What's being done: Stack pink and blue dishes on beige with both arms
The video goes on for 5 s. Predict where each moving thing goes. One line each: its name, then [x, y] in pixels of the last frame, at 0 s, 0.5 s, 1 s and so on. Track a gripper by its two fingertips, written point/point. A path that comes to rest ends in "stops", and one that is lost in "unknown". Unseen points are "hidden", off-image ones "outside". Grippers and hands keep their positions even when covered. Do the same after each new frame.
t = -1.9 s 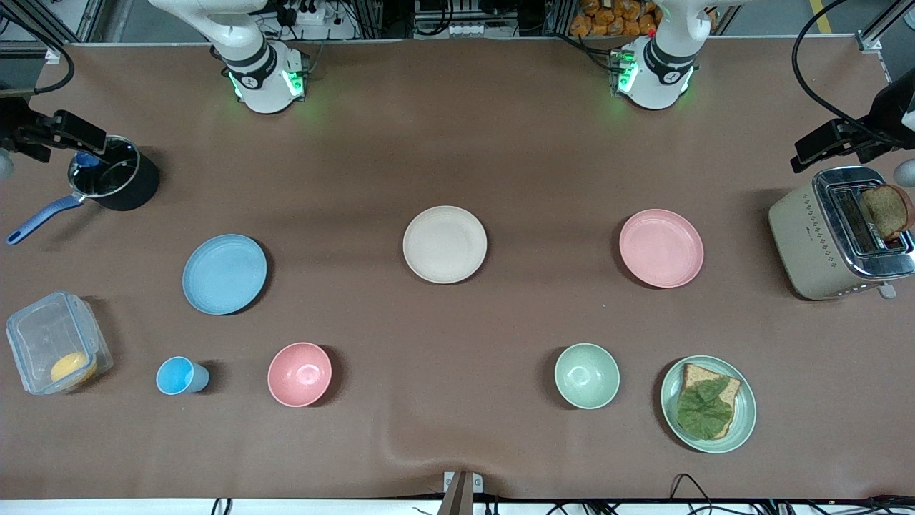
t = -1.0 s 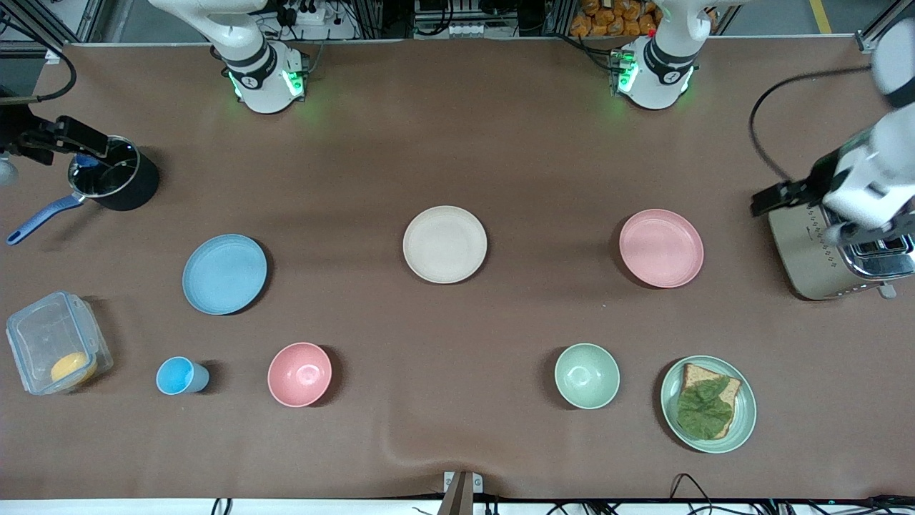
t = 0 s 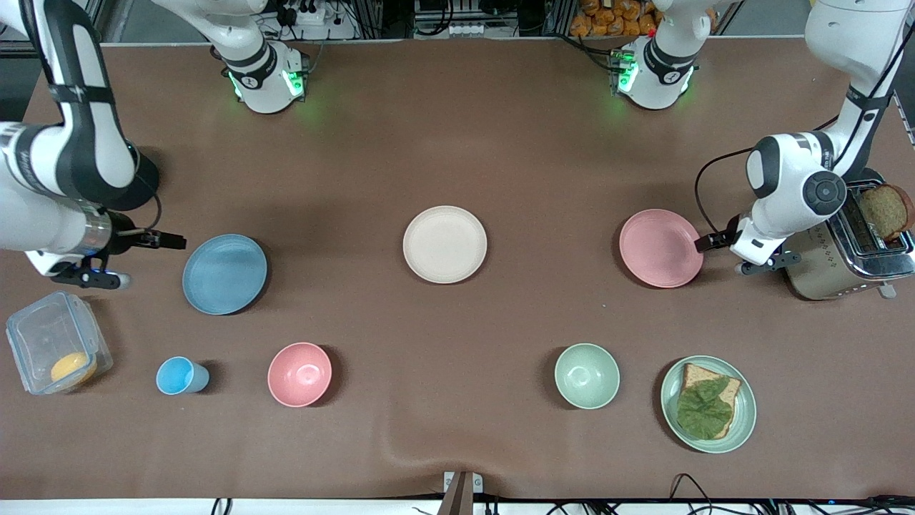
pink plate: [661, 248] [662, 248] [656, 252] [610, 256] [524, 236] [455, 217] [449, 226] [446, 232] [445, 237] stops
blue plate: [224, 273] [224, 273] [224, 273] [224, 272] [224, 267] [222, 257] [239, 245] [266, 234] [306, 227] [334, 229] [381, 227]
robot's left gripper: [700, 249]/[735, 241] [694, 250]/[726, 243] [696, 251]/[702, 250] [647, 247]/[648, 247] [555, 218]/[557, 217] [491, 200]/[493, 199] [484, 206]/[485, 205] [484, 219]/[486, 219] [479, 222]/[481, 221] [477, 230]/[487, 226] [550, 251]/[587, 230]
robot's right gripper: [142, 239]/[182, 244] [160, 253]/[195, 257] [173, 261]/[205, 266] [190, 267]/[198, 268] [188, 264]/[190, 264] [176, 251]/[177, 251] [187, 237]/[187, 237] [231, 232]/[232, 232] [267, 227]/[268, 227] [283, 229]/[284, 229] [333, 231]/[334, 231]

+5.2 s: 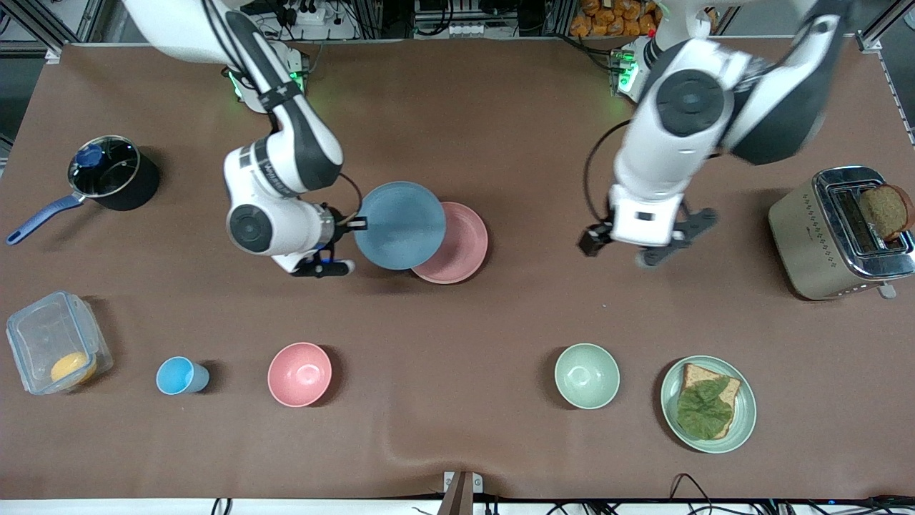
blue plate: [400, 225] [423, 230] [444, 230] [445, 235] stops
robot's left gripper: [592, 251]/[632, 224] [702, 238]/[754, 217] [782, 225]/[839, 211] [778, 224]/[835, 210] stops
robot's right gripper: [353, 224]/[354, 224] [378, 224]/[379, 224] [401, 223]/[402, 223] [402, 223]/[408, 225] [344, 233]/[377, 239] [194, 241]/[237, 239] [107, 206]/[160, 199] [72, 204]/[133, 197] [78, 199]/[137, 197] [79, 198]/[138, 196] [89, 201]/[148, 198]

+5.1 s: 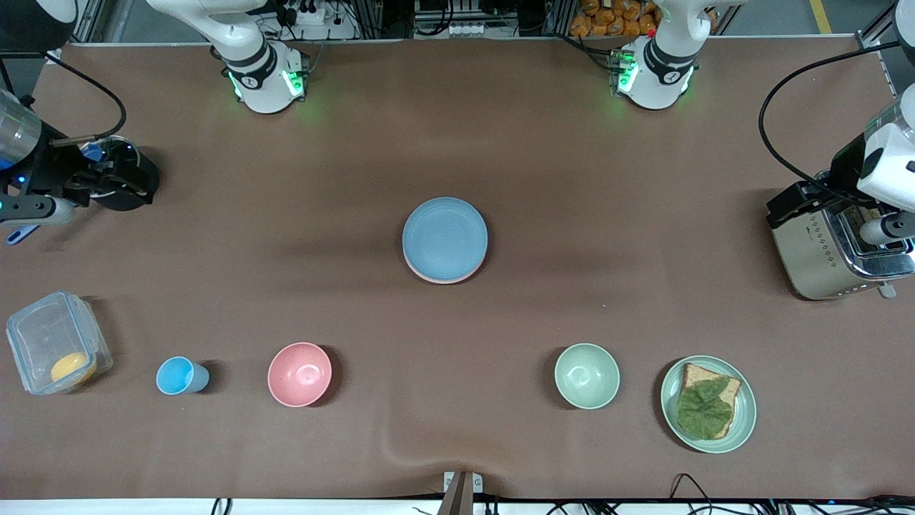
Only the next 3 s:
robot's left gripper: [773, 224]/[829, 210] [773, 223]/[829, 210] [772, 223]/[828, 210] [772, 223]/[829, 210] [773, 222]/[829, 209] [765, 219]/[821, 207] [753, 215]/[810, 205]

